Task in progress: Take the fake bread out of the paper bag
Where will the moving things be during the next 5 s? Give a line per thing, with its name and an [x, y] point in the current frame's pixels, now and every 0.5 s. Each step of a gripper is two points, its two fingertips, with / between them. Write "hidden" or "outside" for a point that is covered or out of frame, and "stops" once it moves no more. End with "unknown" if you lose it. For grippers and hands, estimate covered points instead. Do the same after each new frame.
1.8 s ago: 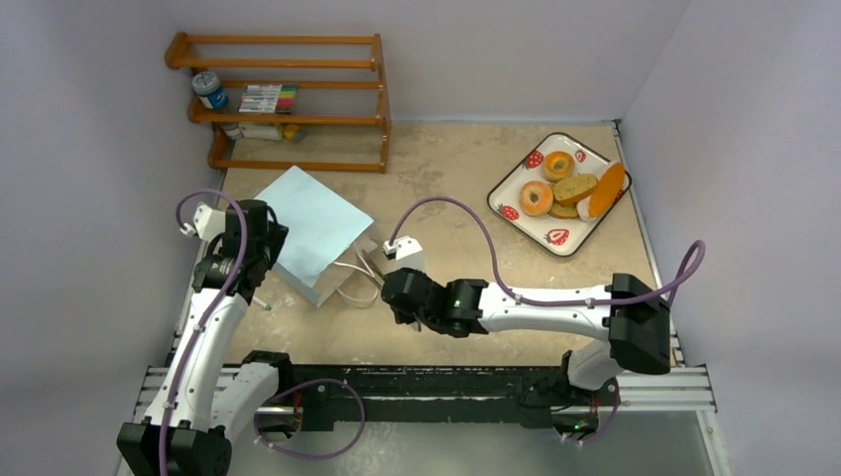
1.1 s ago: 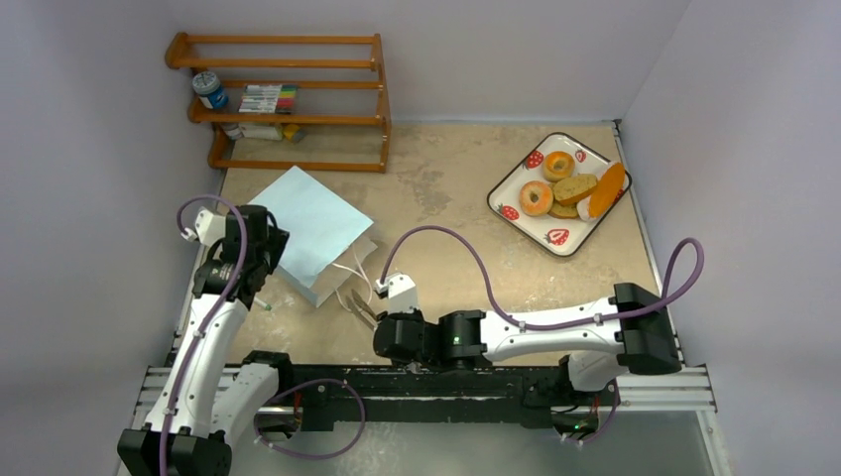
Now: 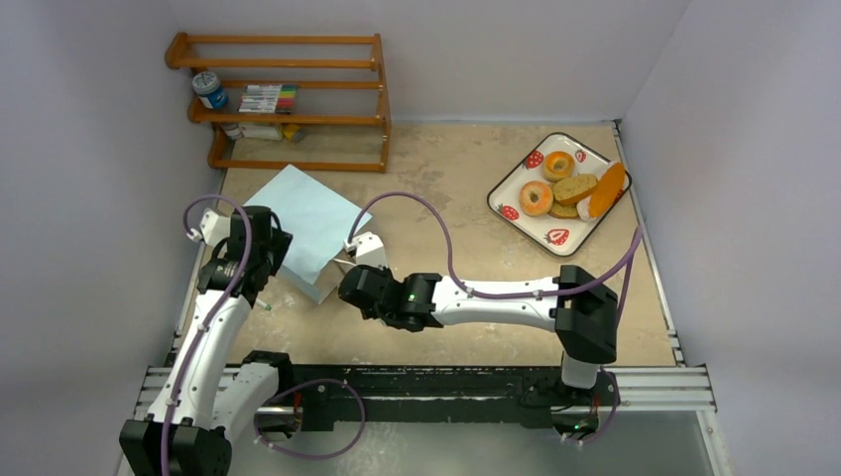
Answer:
orange and white bread roll: hidden hidden hidden hidden hidden hidden [331, 256] [342, 271] [379, 289] [410, 281] [455, 222]
metal tongs: [352, 284] [350, 278] [348, 272] [344, 263] [340, 255] [343, 257] [358, 275] [375, 300] [409, 324] [430, 322] [459, 266]
robot's left gripper: [277, 252]/[284, 236] [279, 254]/[287, 238] [280, 255]/[287, 240] [280, 256]/[287, 241] [279, 257]/[287, 242] [279, 261]/[286, 246] [281, 252]/[287, 236] [283, 242]/[289, 227] [282, 230]/[288, 215] [284, 226]/[290, 211] [285, 221]/[291, 206]
robot's right gripper: [364, 297]/[374, 293] [368, 301]/[379, 296] [367, 287]/[378, 282] [361, 279]/[373, 272] [358, 272]/[370, 264] [359, 268]/[368, 262] [369, 282]/[379, 275] [374, 321]/[384, 313] [413, 354]/[424, 348] [441, 354]/[454, 350] [450, 261]/[463, 263]

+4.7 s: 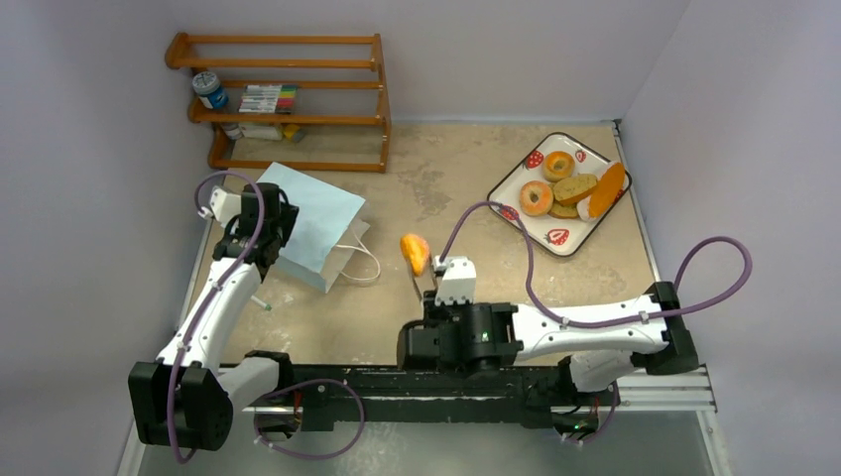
orange and white bread roll: [415, 252] [489, 196] [563, 139] [554, 158] [555, 170] [556, 177] stops
metal tongs: [427, 297] [487, 239] [546, 181] [542, 198] [541, 213] [539, 228] [536, 244] [534, 252] stops
robot's left gripper: [285, 223]/[291, 208] [287, 222]/[293, 207] [288, 219]/[294, 204] [288, 219]/[294, 205] [289, 218]/[295, 203] [289, 217]/[295, 203] [290, 217]/[295, 202] [290, 218]/[296, 203] [285, 218]/[292, 204] [268, 215]/[276, 201] [269, 227]/[278, 213]
robot's right gripper: [430, 319]/[443, 318] [479, 210]/[491, 213] [533, 190]/[545, 194] [533, 218]/[544, 222] [531, 235]/[541, 240] [532, 235]/[545, 242] [534, 237]/[548, 245] [538, 240]/[552, 249] [537, 217]/[552, 227] [522, 212]/[540, 220] [520, 230]/[536, 236]

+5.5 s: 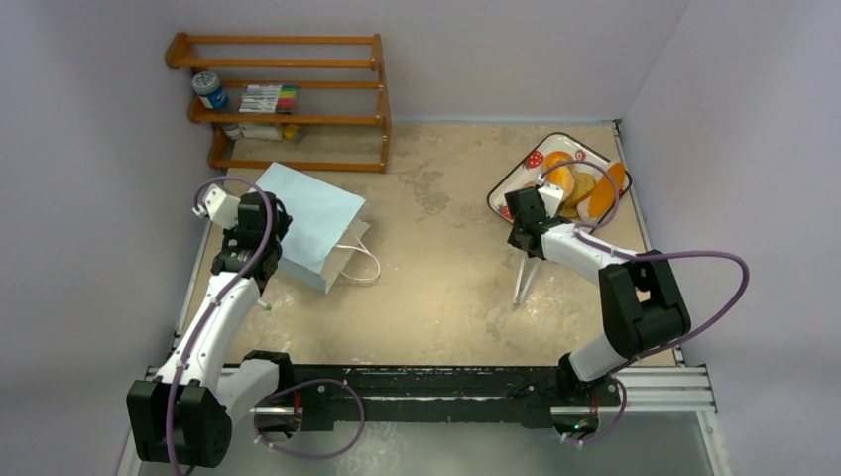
orange and white bread roll: [561, 180] [564, 180] [553, 176] [542, 172] [531, 169] stops
metal tongs: [534, 252] [530, 255] [522, 254] [515, 253] [499, 250] [450, 250] stops
robot's left gripper: [268, 228]/[277, 214] [268, 228]/[277, 214] [268, 227]/[277, 213] [267, 226]/[276, 212] [267, 226]/[276, 212] [264, 227]/[273, 213] [252, 214]/[262, 199] [257, 178]/[270, 166] [268, 180]/[282, 170] [271, 178]/[285, 168] [273, 174]/[287, 164]
robot's right gripper: [520, 238]/[529, 241] [524, 245]/[525, 245] [522, 244]/[522, 244] [521, 245]/[521, 245] [494, 237]/[495, 237] [438, 240]/[441, 240] [421, 226]/[440, 224] [551, 138]/[572, 147] [626, 171]/[651, 191] [653, 202]/[665, 226] [628, 208]/[633, 231]

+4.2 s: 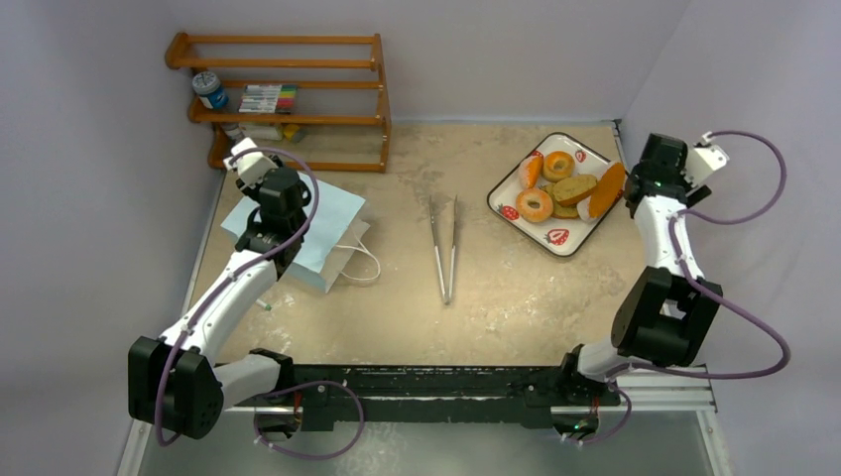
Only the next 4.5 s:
orange and white bread roll: [530, 171] [530, 171] [530, 171] [526, 172] [504, 175] [478, 192] [453, 212] [429, 238] [420, 247] [420, 247]
metal tongs: [445, 250] [445, 250] [445, 250] [445, 250] [445, 250] [436, 252] [423, 255] [402, 263] [390, 272] [390, 272]
strawberry-print tray: [559, 193] [559, 193] [559, 193] [555, 193] [533, 191] [510, 200] [487, 213] [460, 232] [451, 238] [451, 238]
pale orange bagel: [534, 205] [534, 205] [534, 205] [531, 205] [516, 208] [500, 222] [482, 238] [465, 258] [459, 266] [459, 266]
golden bagel: [559, 166] [559, 166] [559, 166] [554, 165] [529, 163] [498, 175] [466, 190] [434, 211] [423, 220] [423, 220]
seeded bread slice: [574, 188] [574, 188] [574, 188] [570, 187] [550, 182] [524, 188] [497, 198] [471, 215] [460, 220] [460, 220]
brown bread slice: [566, 205] [566, 205] [566, 205] [563, 205] [546, 201] [523, 208] [499, 218] [473, 233] [464, 238] [464, 238]
long orange bread loaf: [603, 191] [603, 191] [602, 191] [598, 189] [575, 178] [546, 180] [516, 185] [486, 196] [474, 200] [474, 200]
robot's right gripper: [654, 184]/[674, 207] [636, 210]/[644, 233] [628, 198]/[632, 221] [621, 178]/[626, 199] [590, 164]/[598, 184] [559, 157]/[571, 175] [519, 160]/[533, 176] [481, 173]/[496, 190] [489, 178]/[507, 195] [544, 150]/[572, 168]

